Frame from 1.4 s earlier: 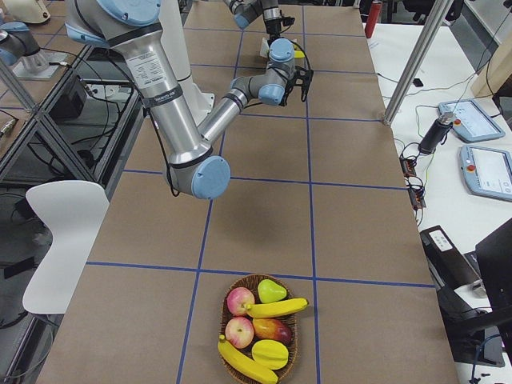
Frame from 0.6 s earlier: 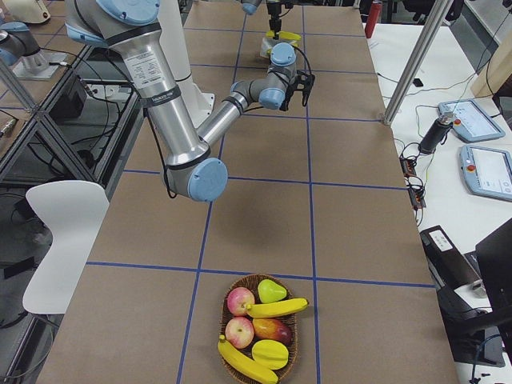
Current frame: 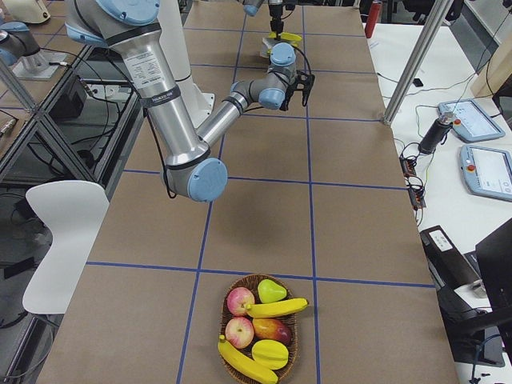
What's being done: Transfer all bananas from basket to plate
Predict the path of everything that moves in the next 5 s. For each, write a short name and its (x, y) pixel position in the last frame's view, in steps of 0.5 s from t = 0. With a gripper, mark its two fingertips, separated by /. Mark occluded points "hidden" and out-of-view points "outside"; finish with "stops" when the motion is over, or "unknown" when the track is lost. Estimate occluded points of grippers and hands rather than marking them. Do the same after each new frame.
yellow banana: (286, 37) (284, 40) (283, 44) stops
robot's left gripper: (276, 42)/(278, 43) (276, 42)/(280, 43) (277, 40)/(283, 40) (286, 35)/(292, 34) (297, 32)/(305, 31) (299, 39)/(307, 38) (295, 55)/(303, 55) (293, 59)/(300, 59) (292, 61)/(299, 62) stops
robot's right gripper: (293, 90)/(286, 108) (293, 90)/(286, 109) (296, 93)/(289, 112) (301, 116)/(295, 135) (299, 157)/(297, 177) (297, 198)/(299, 221) (289, 246)/(295, 273) (277, 274)/(283, 302) (268, 288)/(274, 317) (259, 292)/(266, 321) (255, 296)/(262, 323)

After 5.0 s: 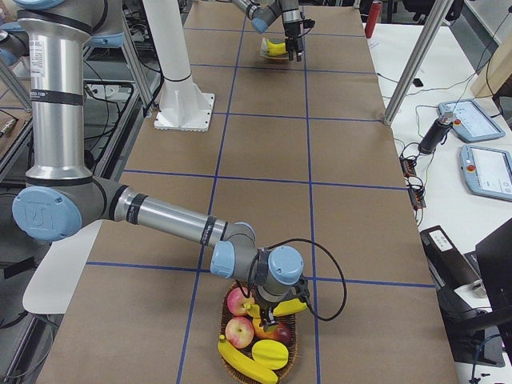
yellow banana: (277, 308) (277, 308) (277, 308) (277, 308) (279, 308) (281, 309) (292, 279) (310, 226) (327, 173) (318, 137) (297, 108)
robot's right gripper: (255, 296)/(262, 323) (253, 298)/(260, 323) (252, 301)/(257, 324) (252, 303)/(256, 322) (254, 306)/(257, 317) (255, 306)/(258, 316) (264, 305)/(267, 316) (305, 257)/(308, 267) (316, 179)/(317, 187) (291, 114)/(291, 121) (272, 95)/(272, 101)

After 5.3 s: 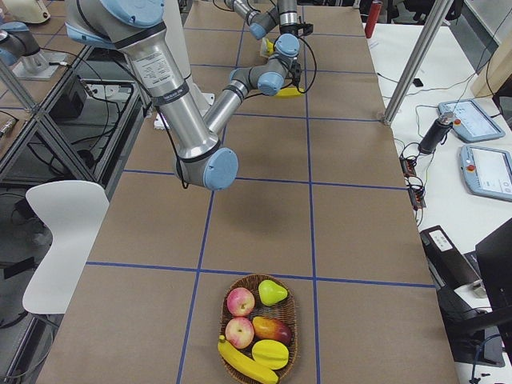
yellow banana: (284, 91) (282, 86) (280, 83) (278, 81) (277, 81) (276, 81) (275, 82) (274, 84) (276, 79) (279, 67) (283, 56)
robot's left gripper: (289, 70)/(294, 69) (284, 75)/(288, 73) (282, 76)/(286, 74) (277, 79)/(280, 77) (274, 83)/(277, 81) (271, 86)/(273, 84) (269, 89)/(270, 88) (269, 89)/(270, 89) (269, 89)/(270, 88) (277, 82)/(278, 82) (284, 65)/(285, 65)
robot's right gripper: (265, 88)/(265, 94) (260, 80)/(260, 87) (258, 76)/(258, 83) (255, 75)/(255, 82) (254, 74)/(254, 81) (254, 75)/(253, 81) (253, 77)/(253, 84) (252, 72)/(251, 87) (254, 68)/(252, 87) (268, 71)/(265, 92) (281, 79)/(276, 100)

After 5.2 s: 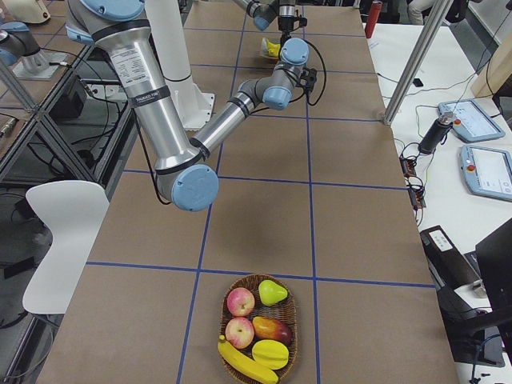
robot's left gripper: (284, 60)/(285, 60) (284, 53)/(285, 53) (287, 52)/(289, 53) (288, 51)/(290, 52) (288, 46)/(293, 47) (295, 28)/(301, 27) (305, 21)/(308, 21) stops
robot's right gripper: (282, 81)/(278, 102) (285, 88)/(280, 108) (286, 89)/(281, 110) (286, 90)/(281, 110) (287, 90)/(282, 110) (294, 96)/(288, 117) (292, 137)/(290, 159) (293, 194)/(295, 217) (293, 236)/(297, 260) (280, 290)/(277, 320) (294, 334)/(283, 365)

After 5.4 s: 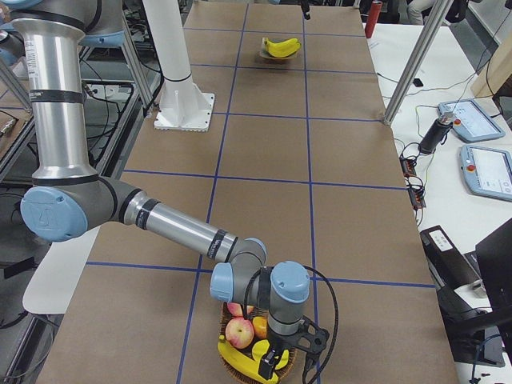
robot's right gripper: (285, 347)/(269, 375) (283, 353)/(264, 380) (282, 364)/outside (275, 371)/outside (276, 371)/outside (280, 363)/outside (274, 362)/outside (271, 367)/outside (269, 369)/outside (272, 367)/outside (271, 364)/outside

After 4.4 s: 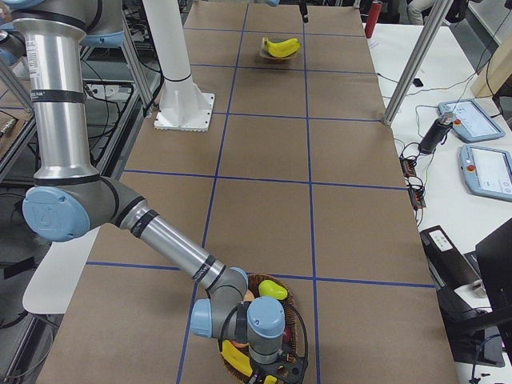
large yellow banana: (246, 363) (245, 364) (244, 364) (243, 364) (241, 364) (242, 364) (244, 361) (246, 358) (245, 357) (261, 327) (303, 258)
robot's right gripper: (272, 367)/outside (272, 364)/outside (269, 363)/outside (265, 367)/outside (262, 371)/outside (262, 373)/outside (269, 371)/(262, 382) (270, 366)/(263, 378) (265, 370)/(258, 382) (288, 355)/(281, 368) (344, 283)/(340, 294)

